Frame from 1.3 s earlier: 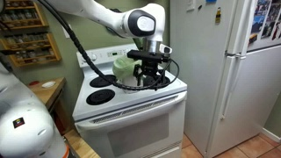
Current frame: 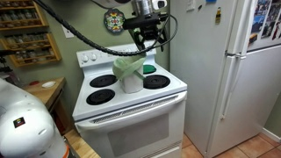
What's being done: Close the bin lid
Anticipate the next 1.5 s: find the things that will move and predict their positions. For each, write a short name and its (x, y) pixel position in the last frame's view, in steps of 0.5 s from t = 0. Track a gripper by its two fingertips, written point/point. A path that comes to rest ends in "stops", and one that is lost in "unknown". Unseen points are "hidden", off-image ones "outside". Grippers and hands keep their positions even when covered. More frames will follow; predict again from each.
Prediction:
gripper: (163, 51)/(146, 52) (155, 45)/(138, 45) (145, 32)/(128, 30) (139, 27)/(124, 25)

